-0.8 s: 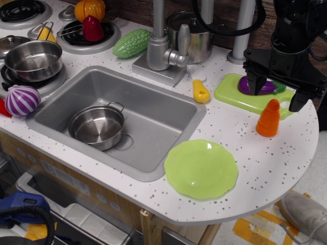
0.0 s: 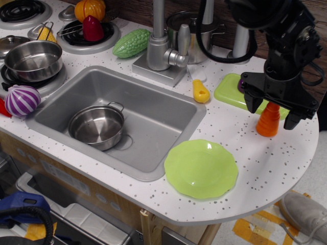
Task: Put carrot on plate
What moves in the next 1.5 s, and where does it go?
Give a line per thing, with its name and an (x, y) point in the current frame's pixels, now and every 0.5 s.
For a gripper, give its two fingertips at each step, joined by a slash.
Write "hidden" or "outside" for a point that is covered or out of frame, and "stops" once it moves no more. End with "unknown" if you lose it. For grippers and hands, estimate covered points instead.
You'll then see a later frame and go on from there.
orange toy carrot: (269, 119) (268, 120) (257, 118) (231, 131)
black robot gripper: (252, 112)/(288, 129) (254, 119)/(279, 130) (244, 117)/(267, 128) (217, 130)/(241, 142)

